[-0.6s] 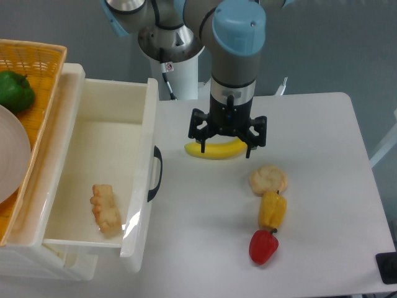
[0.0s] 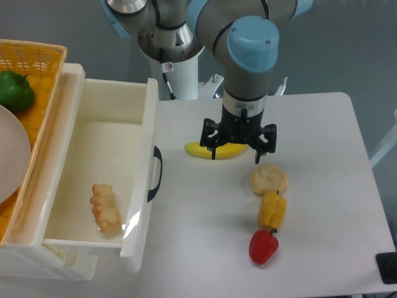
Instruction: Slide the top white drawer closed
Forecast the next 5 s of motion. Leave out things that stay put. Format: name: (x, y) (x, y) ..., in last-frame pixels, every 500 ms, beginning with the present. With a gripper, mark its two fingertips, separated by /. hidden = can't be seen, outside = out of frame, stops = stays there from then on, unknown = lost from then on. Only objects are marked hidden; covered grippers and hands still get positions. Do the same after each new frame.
top white drawer with black handle: (103, 169) (103, 169) (103, 169) (103, 169) (103, 169) (103, 169) (103, 169) (102, 169) (101, 168) (96, 168) (86, 167)
long tan bread piece: (106, 209) (106, 209) (106, 209) (106, 209) (106, 209) (106, 209) (106, 209) (106, 208) (104, 207) (99, 206) (88, 206)
gripper: (256, 160)/(216, 156) (253, 159)/(214, 159) (249, 157)/(212, 160) (254, 157)/(217, 161) (248, 163)/(212, 168) (231, 174)/(196, 177) (221, 182)/(186, 184) (211, 185)/(177, 186) (205, 187)/(171, 187) (199, 188)/(164, 187) (192, 188)/(157, 186)

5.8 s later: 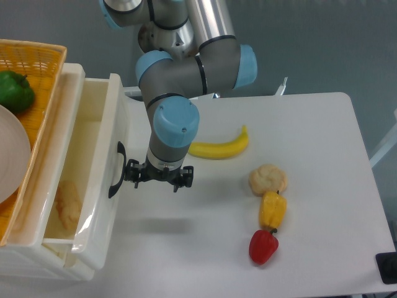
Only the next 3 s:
top white drawer with black handle: (66, 166) (57, 165) (49, 165) (42, 165) stops
gripper: (173, 189)/(137, 185) (164, 187)/(128, 183) (158, 188)/(122, 182) (151, 187)/(115, 181) (149, 187)/(112, 181) (185, 191)/(147, 185) (235, 174)/(199, 165)

